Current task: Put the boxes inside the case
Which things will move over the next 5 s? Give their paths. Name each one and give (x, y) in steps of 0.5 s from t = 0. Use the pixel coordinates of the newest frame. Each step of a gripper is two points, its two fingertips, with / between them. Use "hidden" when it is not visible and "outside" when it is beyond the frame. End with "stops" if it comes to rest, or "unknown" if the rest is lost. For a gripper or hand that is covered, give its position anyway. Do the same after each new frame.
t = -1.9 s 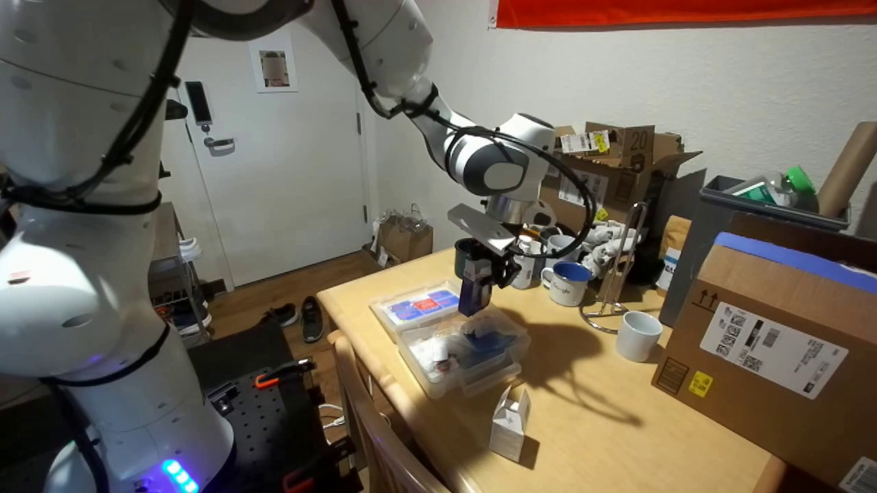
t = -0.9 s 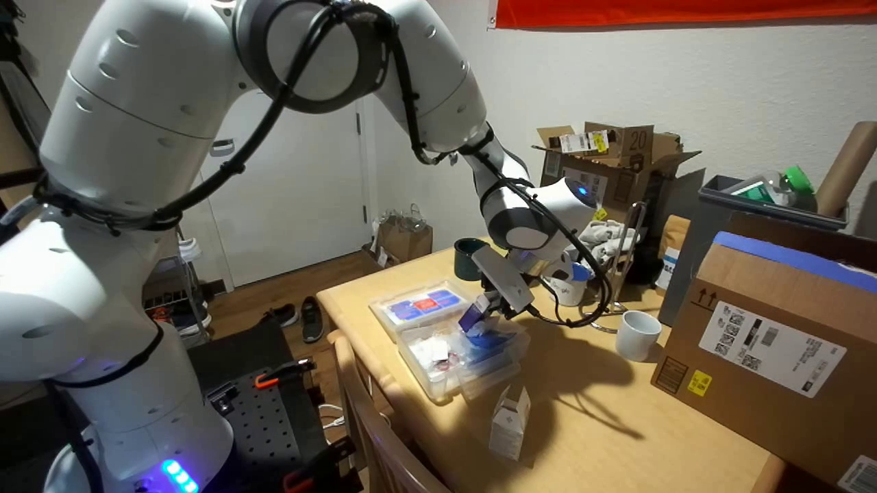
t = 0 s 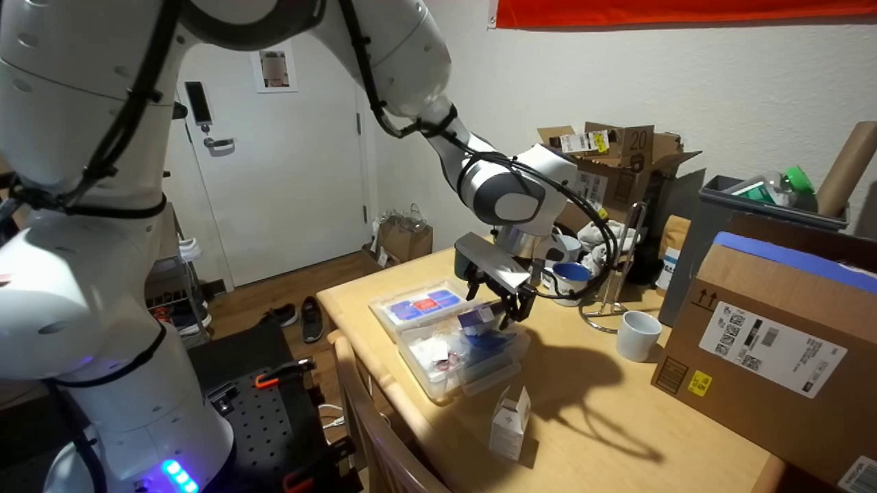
gripper: (503, 327)/(472, 301) (501, 324)/(469, 299) (512, 338)/(478, 312) (516, 361)/(482, 330) (512, 377)/(478, 343) (506, 390)/(468, 358) (510, 398)/(469, 367) (518, 399)/(475, 369) (523, 397)/(480, 369) stops

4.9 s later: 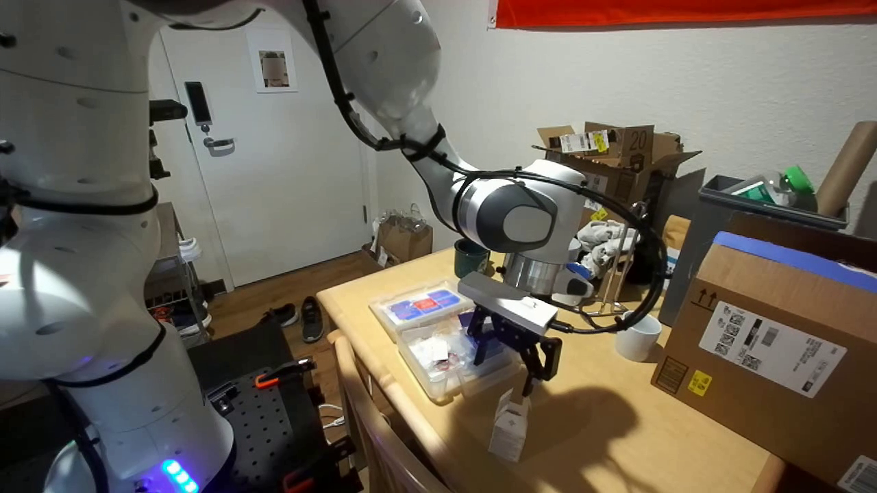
small white box: (510, 427) (509, 426) (508, 426) (508, 426) (508, 426) (508, 426) (506, 425) (499, 424) (497, 408) (490, 386) (482, 366)
gripper: (526, 392)/(481, 364) (514, 391)/(470, 364) (505, 387)/(461, 360) (519, 384)/(474, 360) (516, 387)/(472, 362) (511, 400)/(468, 372) (501, 406)/(471, 385) (487, 402)/(482, 398) (490, 391)/(487, 389) (482, 353)/(481, 352) (479, 348)/(478, 347)

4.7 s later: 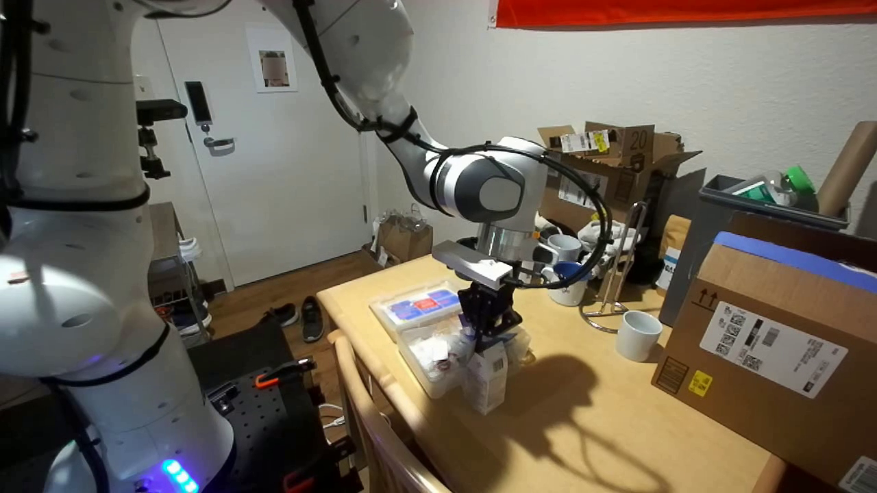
small white box: (485, 377) (479, 356) (474, 336) (462, 314) (440, 307) (430, 320) (425, 332) stops
gripper: (480, 350)/(478, 349) (480, 340)/(479, 340) (482, 311)/(481, 311) (460, 286)/(459, 286) (440, 280)/(440, 280) (434, 298)/(433, 297) (434, 319)/(434, 318) (432, 324)/(431, 322) (440, 324)/(425, 302) (458, 319)/(427, 291) (462, 316)/(427, 292)

